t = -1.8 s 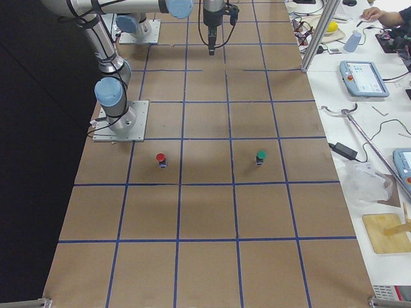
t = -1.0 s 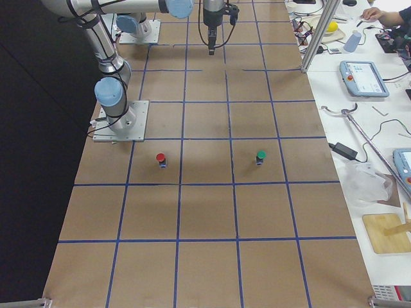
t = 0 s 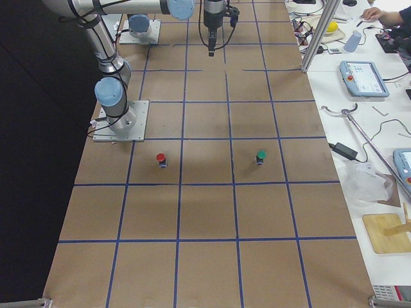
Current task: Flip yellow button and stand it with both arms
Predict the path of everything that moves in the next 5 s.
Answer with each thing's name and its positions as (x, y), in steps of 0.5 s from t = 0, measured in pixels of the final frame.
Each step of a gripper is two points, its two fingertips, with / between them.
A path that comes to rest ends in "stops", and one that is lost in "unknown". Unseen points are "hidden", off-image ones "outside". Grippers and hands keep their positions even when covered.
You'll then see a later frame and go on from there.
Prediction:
robot's left gripper: outside/(214, 3) (222, 1)/(212, 6) (219, 8)/(207, 11) (215, 12)/(207, 13) (214, 11)/(207, 12) (213, 11)/(209, 12) (214, 13)/(210, 14) (217, 24)/(213, 24) (217, 33)/(214, 33) (214, 37)/(213, 34) (212, 32)/(210, 27)
robot's right gripper: (212, 43)/(211, 56) (211, 44)/(210, 57) (210, 44)/(209, 57) (209, 46)/(208, 59) (209, 46)/(208, 59) (210, 46)/(209, 59) (210, 47)/(209, 59) (210, 47)/(209, 60) (209, 46)/(205, 61) (211, 38)/(205, 55) (215, 31)/(208, 49)

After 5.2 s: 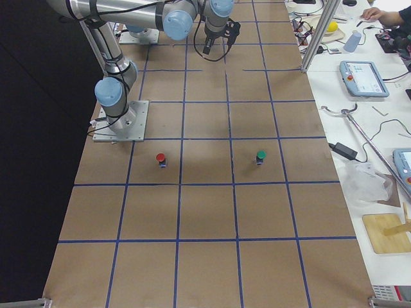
robot's left gripper: (209, 32)/(207, 26) (207, 32)/(205, 25) (205, 28)/(204, 22) (205, 28)/(204, 21) (205, 27)/(203, 21) (205, 26)/(203, 20) (205, 26)/(203, 19) (208, 30)/(203, 12) (213, 33)/(208, 18) (229, 28)/(226, 19) (224, 22)/(224, 21)
robot's right gripper: (218, 27)/(211, 45) (219, 23)/(210, 41) (213, 27)/(203, 44) (210, 25)/(200, 42) (207, 23)/(197, 38) (205, 24)/(199, 34) (204, 26)/(199, 33) (205, 26)/(200, 33) (212, 34)/(208, 41) (216, 69)/(213, 76) (222, 102)/(223, 109)

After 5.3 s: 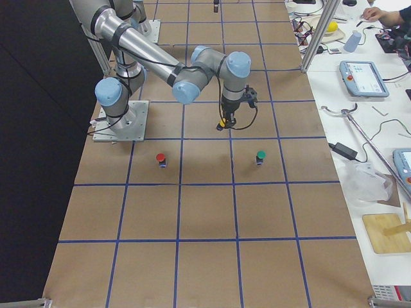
yellow push button: (221, 125) (218, 135) (215, 145) (212, 152) (212, 154) stops
robot's left gripper: (216, 9)/(217, 13) outside stops
robot's right gripper: (225, 122)/(227, 129) (223, 138)/(226, 144) (217, 145)/(220, 151) (214, 147)/(217, 153) (213, 149)/(217, 155) (213, 150)/(216, 156) (213, 153)/(216, 159) (210, 149)/(217, 162) (210, 123)/(213, 139) (213, 88)/(214, 103) (213, 66)/(212, 80)

